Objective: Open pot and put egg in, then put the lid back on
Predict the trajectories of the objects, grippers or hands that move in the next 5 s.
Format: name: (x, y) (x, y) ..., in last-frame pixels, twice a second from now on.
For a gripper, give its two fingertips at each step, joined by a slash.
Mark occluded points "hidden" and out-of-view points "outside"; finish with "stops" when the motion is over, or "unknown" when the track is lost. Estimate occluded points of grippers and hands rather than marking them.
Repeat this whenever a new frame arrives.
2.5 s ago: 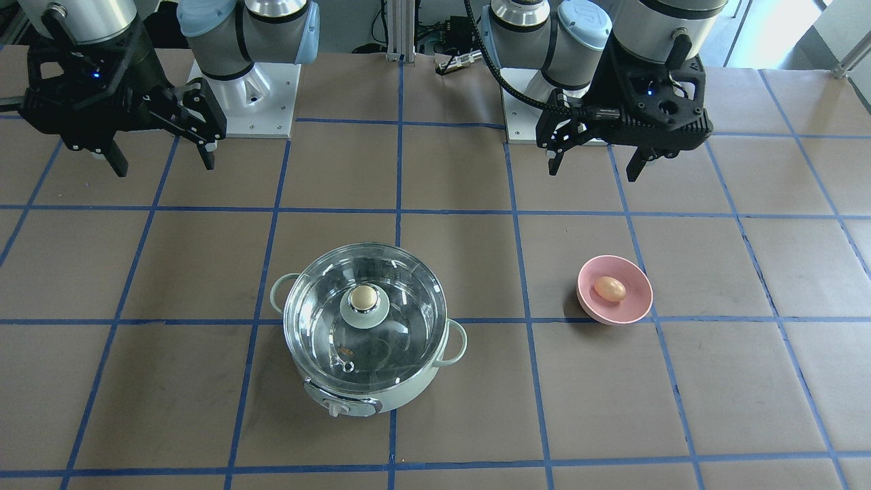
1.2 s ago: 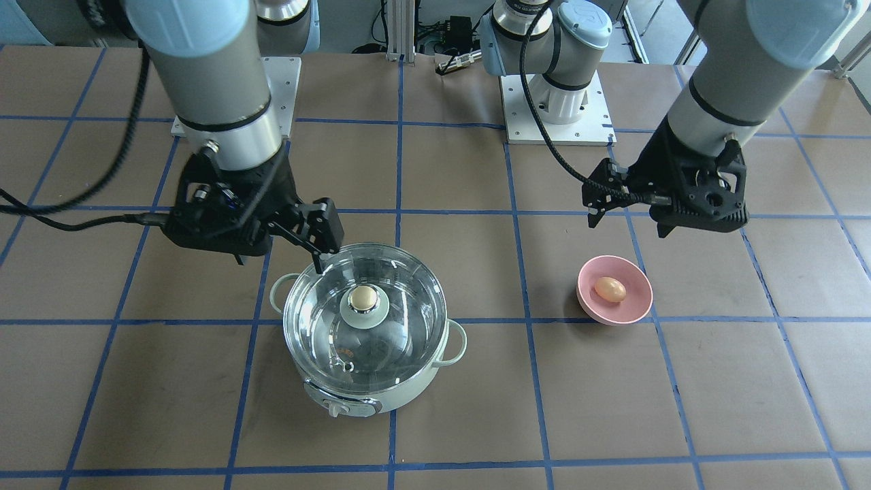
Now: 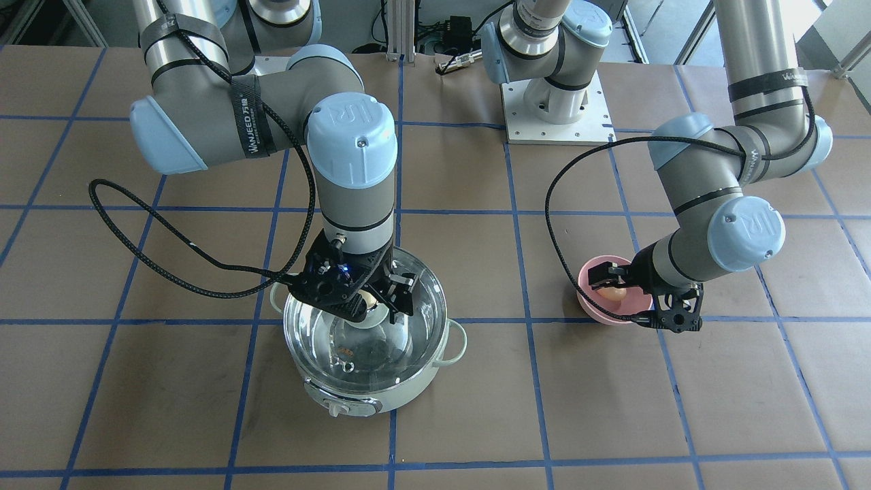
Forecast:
glass pot lid: (365, 316) (346, 306) (327, 297) (221, 291) (115, 285) (64, 282) (60, 282) stops
brown egg: (610, 289) (610, 289) (610, 289) hidden hidden hidden hidden (501, 294) (438, 308) hidden hidden
robot's left gripper: (641, 292)/(594, 289) (634, 292)/(588, 289) (628, 294)/(585, 292) (623, 295)/(584, 293) (621, 296)/(587, 294) (616, 296)/(592, 295) (629, 293)/(603, 293) (579, 296)/(548, 296) (440, 310)/(407, 308) (384, 329)/(353, 329) (383, 336)/(353, 335)
robot's right gripper: (386, 328)/(330, 305) (367, 325)/(336, 314) (328, 305)/(295, 294) (205, 285)/(166, 281) (76, 280)/(32, 285) (32, 276)/outside stops

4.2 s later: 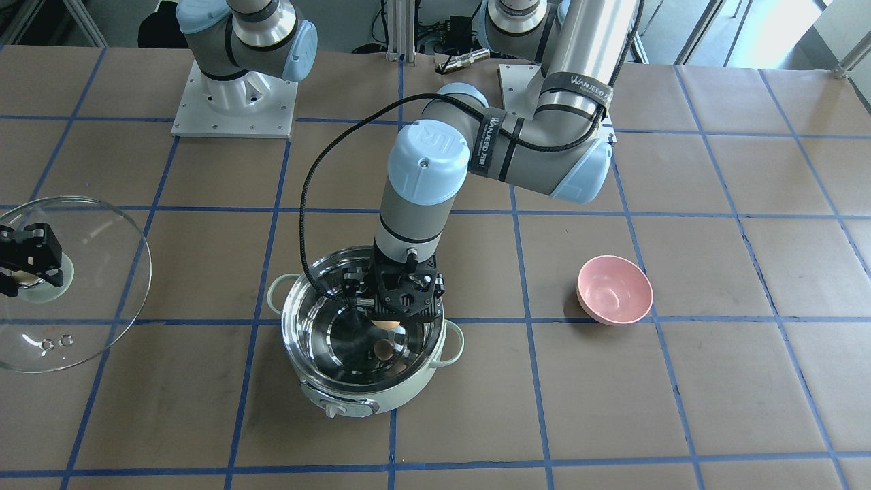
glass pot lid: (56, 283) (56, 283) (56, 283) (56, 283) (65, 281) (74, 280) (140, 280) (255, 284) (305, 295) (355, 305) (364, 309)
brown egg: (386, 320) hidden hidden hidden hidden (355, 332) (361, 333) (373, 333) (366, 333) stops
robot's left gripper: (399, 323)/(368, 322) (382, 332)/(351, 331) (383, 338)/(354, 338) (383, 339)/(355, 339) (391, 332)/(345, 331) (404, 291)/(343, 288) (456, 220)/(391, 217) (522, 182)/(457, 178) (547, 168)/(481, 167) stops
robot's right gripper: (35, 279)/outside (35, 279)/outside (35, 279)/outside (34, 279)/outside (34, 279)/outside (34, 276)/outside (130, 274)/(89, 273) (256, 283)/(217, 278) (343, 313)/(307, 307) (369, 313)/(337, 306) (369, 319)/(337, 313)

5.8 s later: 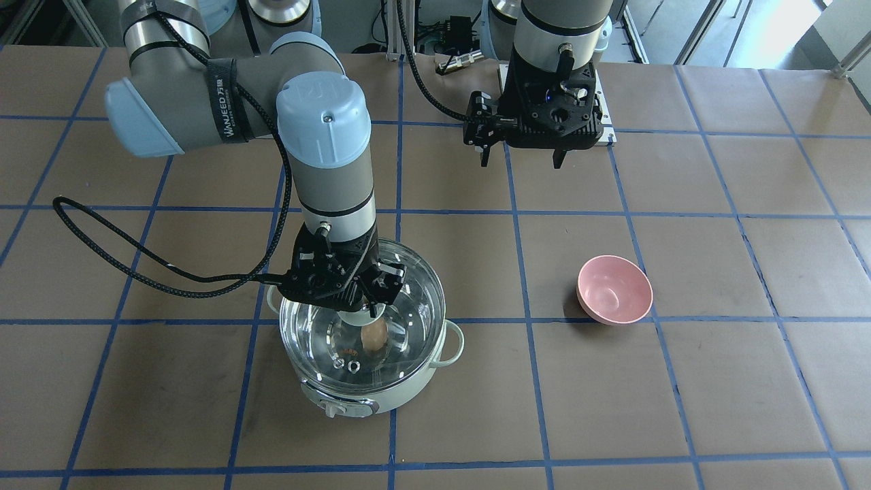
robot's left gripper: (552, 165)/(486, 165) (552, 166)/(486, 165) (551, 167)/(486, 166) (552, 167)/(486, 166) (552, 167)/(487, 166) (561, 172)/(494, 171) (602, 181)/(535, 184) (606, 180)/(537, 181) (607, 178)/(538, 178) (613, 179)/(545, 180) (613, 179)/(545, 180)
robot's right gripper: (366, 321)/(334, 314) (365, 321)/(333, 314) (374, 321)/(322, 309) (302, 286)/(235, 280) (227, 153)/(147, 160) (228, 140)/(149, 148) (229, 142)/(150, 151) (228, 142)/(150, 150) (225, 143)/(146, 150) stops

